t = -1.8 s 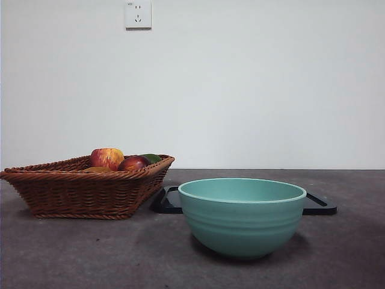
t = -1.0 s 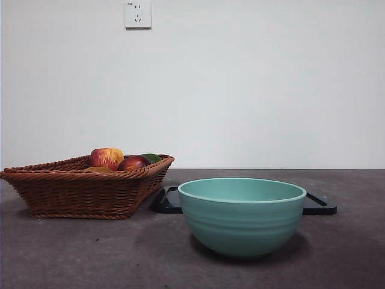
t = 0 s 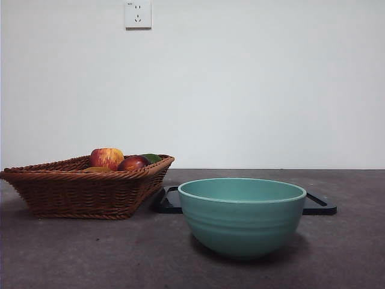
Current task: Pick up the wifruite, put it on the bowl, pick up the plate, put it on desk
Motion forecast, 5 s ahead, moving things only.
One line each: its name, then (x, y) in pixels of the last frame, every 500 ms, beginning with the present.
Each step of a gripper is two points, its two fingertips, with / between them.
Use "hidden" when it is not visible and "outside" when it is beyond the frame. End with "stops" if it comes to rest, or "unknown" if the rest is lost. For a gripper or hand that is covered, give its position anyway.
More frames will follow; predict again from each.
brown kiwifruit: (97, 182) (97, 182) (97, 182) (97, 182) (97, 182) (95, 182) (100, 163) (144, 98) (227, 157) (240, 199) (248, 213)
left gripper: outside outside outside outside (37, 62)/(83, 36) (61, 129)/(99, 116) (85, 162)/(117, 158) (123, 93)/(164, 88) (206, 150)/(251, 148) (222, 196)/(266, 201) (222, 174)/(270, 170)

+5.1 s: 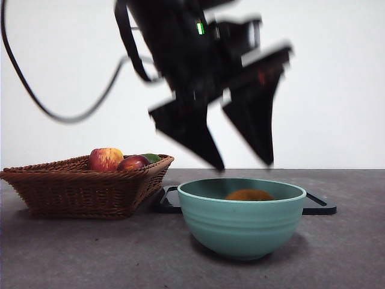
brown kiwifruit: (249, 214) (249, 214) (249, 214) (249, 214) (249, 214) (249, 214) (250, 211) hidden (232, 147) (235, 168) (237, 181)
teal bowl: (242, 217) (242, 217) (242, 217) (242, 217) (242, 217) (242, 217) (243, 215) (230, 168) (227, 146) (230, 168) (231, 181)
left gripper: (222, 170)/(270, 165) (159, 38)/(196, 8) (75, 46)/(102, 2) (44, 50)/(66, 0) stops
right gripper: outside outside outside outside (321, 107)/(366, 141) (289, 174)/(325, 187) (282, 194)/(299, 199) (267, 154)/(275, 158) (258, 135)/(264, 138) (258, 158)/(264, 160) (256, 160)/(268, 163)

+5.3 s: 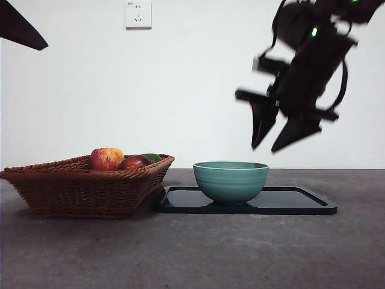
brown kiwifruit: (237, 182) (237, 182) (237, 182) (237, 182) (237, 182) (237, 182) (237, 182) (237, 182) (237, 182) (236, 182) (229, 148)
left gripper: (46, 48)/(69, 0) (46, 48)/(69, 0) (46, 48)/(69, 0) (46, 48)/(69, 0) (54, 42)/(75, 0) (97, 32)/(117, 0) (180, 67)/(207, 43) (212, 135)/(242, 127) (219, 164)/(249, 162) (223, 178)/(251, 179) (219, 145)/(245, 146)
right gripper: (253, 148)/(273, 151) (287, 40)/(309, 48) (333, 2)/(353, 4) (342, 32)/(361, 57) (341, 31)/(359, 55) (341, 31)/(359, 55) (353, 6)/(369, 31) outside outside outside outside

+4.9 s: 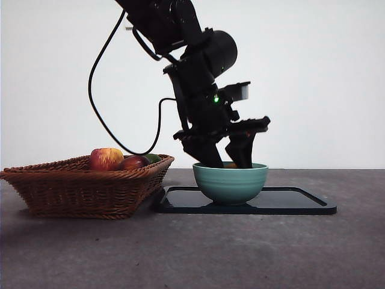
brown kiwifruit: (233, 178) (210, 36) (124, 38) (89, 114) (87, 169) (90, 182) stops
left gripper: (225, 174)/(249, 176) (194, 36)/(226, 28) (105, 34)/(140, 33) (71, 110)/(107, 110) (70, 168)/(104, 165) (74, 162)/(109, 156) (64, 79)/(92, 49) (50, 41)/(74, 0) (47, 36)/(69, 0) stops
right gripper: outside outside outside outside outside outside outside outside (311, 5)/(346, 34) (279, 64)/(310, 79) (255, 139)/(283, 146)

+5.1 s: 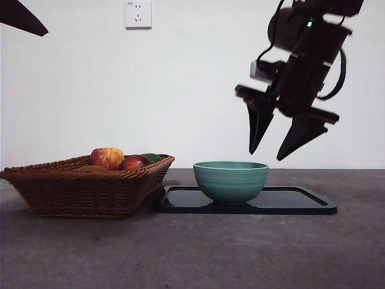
teal bowl: (231, 182) (231, 180) (232, 164) (243, 76) (259, 95) (245, 165) (233, 216) stops
left gripper: (46, 34)/(67, 0) (46, 34)/(67, 0) (46, 34)/(67, 0) (46, 34)/(67, 0) (46, 34)/(67, 0) (45, 35)/(67, 0) (45, 35)/(67, 0) (43, 36)/(66, 0) (43, 36)/(66, 0) (43, 35)/(66, 0) (48, 26)/(60, 2)
right gripper: (251, 154)/(279, 160) (253, 165)/(270, 169) (259, 154)/(265, 157) (276, 64)/(284, 68) (294, 76)/(305, 81) (279, 145)/(290, 148) (266, 198)/(278, 199) (258, 181)/(289, 184) (284, 74)/(312, 93) (314, 2)/(334, 41) (319, 14)/(329, 31)

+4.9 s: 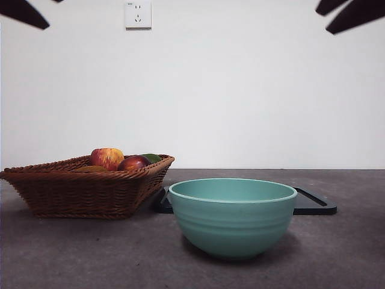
left gripper: (47, 28)/(60, 1) (52, 17)/(57, 11) (53, 17)/(58, 11) outside outside outside outside outside outside outside outside
right gripper: (318, 13)/(329, 31) (321, 19)/(326, 27) (321, 19)/(326, 27) (321, 19)/(326, 27) (321, 19)/(326, 27) (321, 19)/(326, 27) (321, 19)/(326, 27) (321, 19)/(326, 27) (321, 19)/(326, 27) (332, 12)/(337, 20) (350, 1)/(355, 8)

